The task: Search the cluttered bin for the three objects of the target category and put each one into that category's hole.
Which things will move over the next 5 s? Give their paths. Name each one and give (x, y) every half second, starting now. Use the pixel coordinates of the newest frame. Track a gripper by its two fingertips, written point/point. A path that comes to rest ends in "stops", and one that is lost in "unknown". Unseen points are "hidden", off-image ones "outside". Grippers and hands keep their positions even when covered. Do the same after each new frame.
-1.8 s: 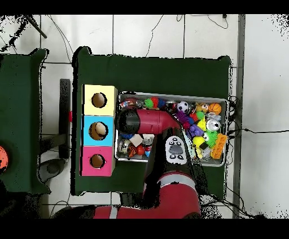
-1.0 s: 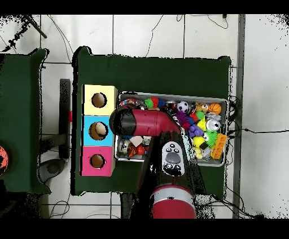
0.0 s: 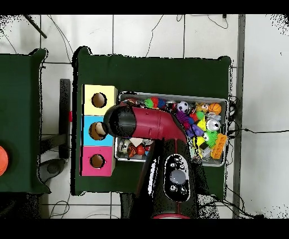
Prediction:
gripper: (130, 107)/(140, 106) (134, 109)/(143, 109) (138, 110)/(147, 110) (136, 111)/(145, 111) (134, 109)/(142, 110) (131, 105)/(140, 105) (132, 102)/(140, 103) (133, 97)/(142, 98) (137, 101)/(145, 101) (139, 101)/(148, 102) (142, 98)/(150, 99)

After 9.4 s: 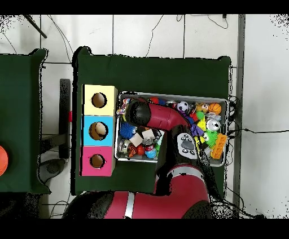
crumpled colourful paper: (128, 109) (128, 109) (128, 109) (128, 111) (128, 116) (128, 122) (128, 123) (128, 123) (128, 124) (128, 128) (128, 134)
gripper: (140, 101)/(146, 101) (144, 100)/(144, 100) (140, 101)/(147, 101) (139, 102)/(147, 103) (139, 107)/(148, 108) (138, 112)/(146, 113) (138, 112)/(146, 113) (139, 112)/(147, 113) (139, 112)/(147, 113) (139, 117)/(147, 117) (137, 125)/(145, 126)

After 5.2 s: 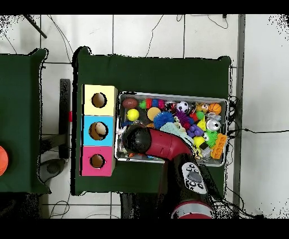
crushed blue and silver can: hidden (139, 129) (141, 123) (141, 123) (141, 123) (141, 121) hidden hidden hidden hidden hidden
gripper: (136, 128)/(145, 129) (135, 133)/(144, 133) (135, 133)/(143, 134) (135, 132)/(143, 133) (136, 129)/(144, 130) (134, 122)/(142, 122) (130, 115)/(138, 115) (131, 104)/(140, 104) (134, 100)/(142, 101) (134, 100)/(142, 101) (133, 104)/(141, 105)

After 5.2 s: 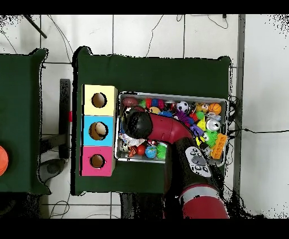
crushed blue and silver can: hidden (140, 111) (141, 113) (142, 115) (142, 117) (142, 117) (142, 117) (141, 115) stops
gripper: (133, 107)/(142, 107) (140, 116)/(149, 116) (145, 121)/(154, 121) (141, 124)/(149, 123) (140, 123)/(148, 122) (141, 122)/(150, 122) (141, 120)/(150, 119) (142, 114)/(150, 114) (141, 114)/(150, 113) (137, 112)/(146, 112) (134, 110)/(143, 109)

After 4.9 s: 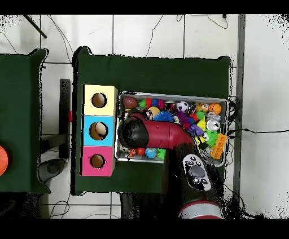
gripper: (134, 110)/(143, 109) (135, 111)/(144, 111) (136, 117)/(145, 117) (135, 122)/(144, 121) (132, 124)/(141, 123) (133, 122)/(141, 121) (139, 116)/(148, 116) (142, 111)/(150, 111) (138, 110)/(147, 110) (135, 110)/(144, 110) (136, 107)/(145, 107)

